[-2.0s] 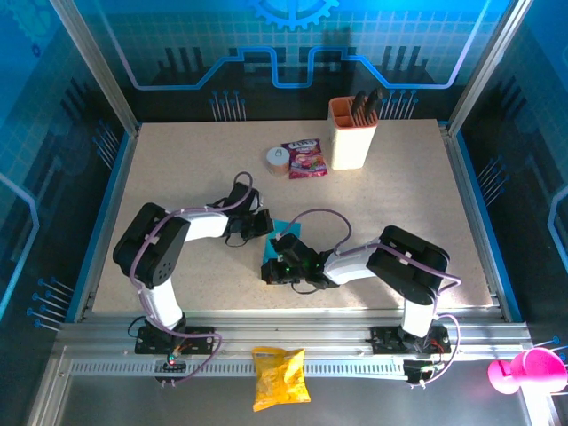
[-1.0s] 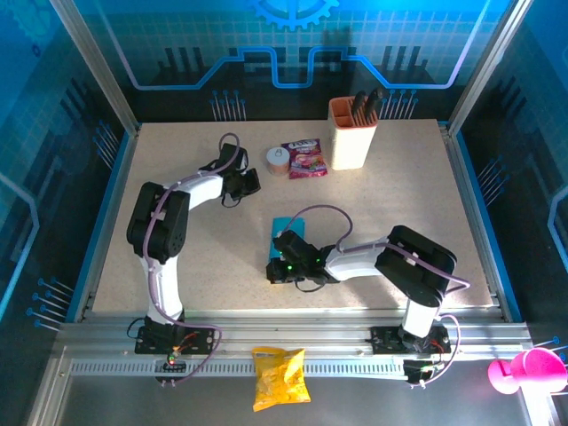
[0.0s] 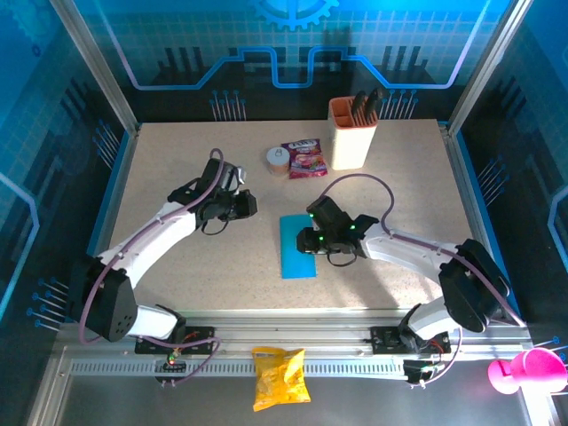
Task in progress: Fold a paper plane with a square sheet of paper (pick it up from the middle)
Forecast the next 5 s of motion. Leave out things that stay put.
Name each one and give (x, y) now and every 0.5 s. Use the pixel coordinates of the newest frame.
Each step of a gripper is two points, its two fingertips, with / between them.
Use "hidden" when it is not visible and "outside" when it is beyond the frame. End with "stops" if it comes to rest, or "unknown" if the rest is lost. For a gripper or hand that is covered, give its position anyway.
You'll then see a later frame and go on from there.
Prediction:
robot's left gripper: (250, 208)/(254, 207) (251, 196)/(256, 195) (253, 206)/(263, 203) (274, 206)/(276, 205) (282, 221)/(284, 220) (283, 223)/(284, 222) (284, 227)/(285, 227) (283, 234)/(284, 234) (282, 232)/(282, 232) (277, 222)/(277, 222) (276, 217)/(277, 216)
robot's right gripper: (301, 244)/(310, 244) (313, 237)/(327, 238) (314, 247)/(318, 247) (298, 253)/(298, 253) (283, 260)/(283, 260) (277, 255)/(277, 255) (277, 261)/(277, 261) stops

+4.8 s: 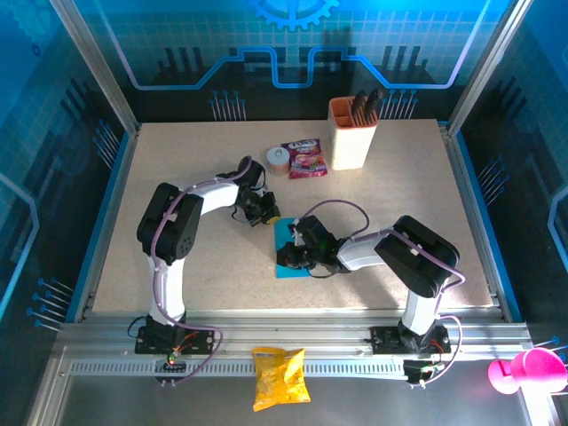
robot's left gripper: (277, 219)/(277, 218) (273, 212)/(273, 211) (275, 208)/(276, 208) (283, 221)/(283, 221) (282, 227)/(282, 227) (282, 227)/(282, 227) (283, 229)/(283, 229) (284, 228)/(284, 228) (283, 222)/(283, 222) (284, 224)/(284, 223) (284, 237)/(285, 236)
robot's right gripper: (278, 262)/(278, 262) (278, 262)/(278, 262) (277, 262)/(277, 262) (279, 242)/(279, 242) (278, 250)/(278, 250) (276, 251)/(276, 251) (276, 262)/(277, 262) (279, 276)/(279, 276) (299, 291)/(299, 291) (283, 260)/(283, 260) (284, 269)/(284, 269)

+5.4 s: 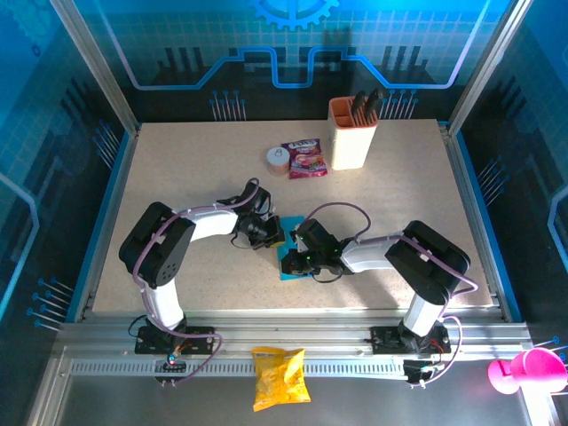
robot's left gripper: (283, 242)/(283, 242) (282, 243)/(283, 243) (279, 232)/(279, 232) (273, 215)/(273, 215) (272, 205)/(273, 205) (282, 232)/(286, 231) (282, 228)/(284, 227) (276, 232)/(278, 231) stops
robot's right gripper: (283, 269)/(283, 269) (283, 270)/(283, 270) (282, 268)/(282, 268) (281, 267)/(281, 267) (274, 246)/(280, 247) (312, 258)/(325, 262) (310, 265)/(324, 268) (303, 262)/(317, 266) (300, 262)/(312, 265) (293, 258)/(305, 262) (298, 261)/(310, 263)

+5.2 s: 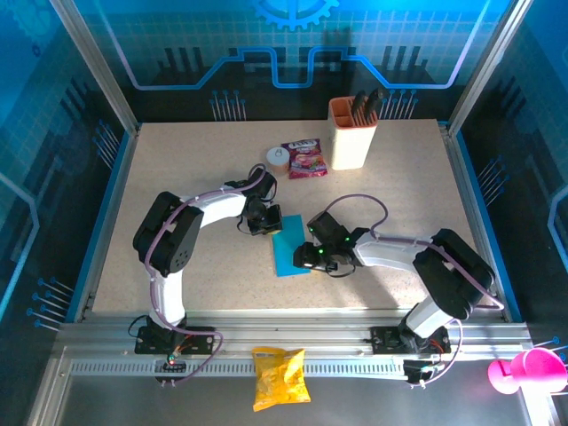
robot's left gripper: (277, 231)/(278, 230) (277, 231)/(278, 230) (277, 231)/(278, 230) (277, 231)/(278, 230) (277, 230)/(278, 229) (277, 212)/(278, 212) (272, 226)/(274, 226) (275, 234)/(276, 234) stops
robot's right gripper: (297, 263)/(310, 265) (288, 259)/(301, 260) (293, 263)/(307, 264) (285, 261)/(298, 263) (283, 255)/(296, 258) (299, 261)/(312, 264) (294, 260)/(307, 263) (291, 267)/(305, 269) (287, 267)/(302, 268) (293, 267)/(308, 268) (291, 271)/(307, 272)

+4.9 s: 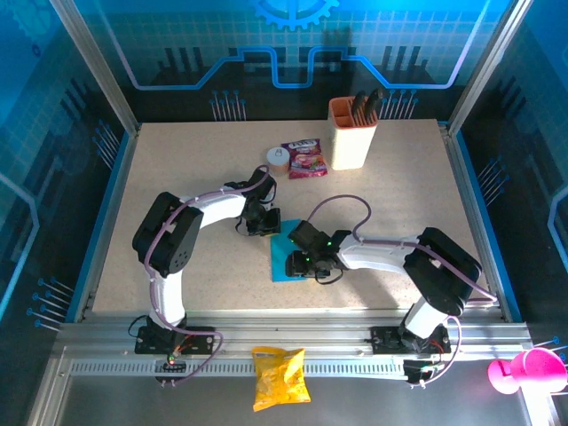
robot's left gripper: (276, 234)/(277, 234) (276, 234)/(277, 234) (276, 234)/(277, 234) (276, 234)/(277, 234) (276, 234)/(277, 234) (274, 236)/(277, 235) (259, 245)/(274, 245) (282, 265)/(299, 275) (295, 269)/(312, 281) (302, 269)/(308, 273) (301, 265)/(301, 265)
robot's right gripper: (291, 271)/(307, 272) (290, 271)/(306, 271) (280, 263)/(295, 264) (282, 254)/(296, 256) (284, 245)/(297, 248) (293, 249)/(297, 250) (294, 250)/(297, 251) (297, 253)/(297, 253) (297, 253)/(297, 253) (297, 253)/(297, 253) (296, 246)/(305, 249)

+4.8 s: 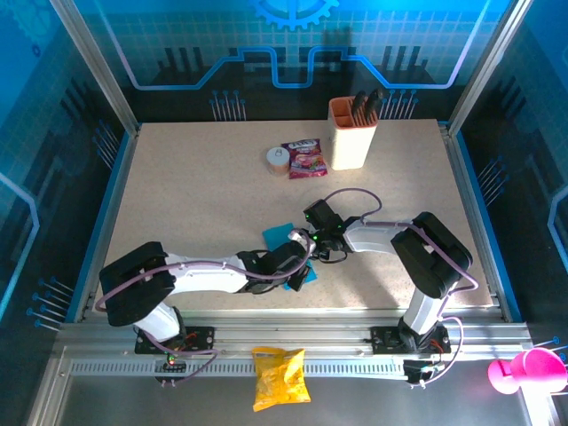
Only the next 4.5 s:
robot's left gripper: (303, 267)/(304, 268) (302, 270)/(302, 271) (301, 272)/(301, 272) (294, 268)/(294, 268) (280, 264)/(281, 265) (274, 263)/(274, 263) stops
robot's right gripper: (295, 252)/(298, 253) (304, 231)/(309, 233) (292, 239)/(292, 239) (290, 241)/(290, 241) stops

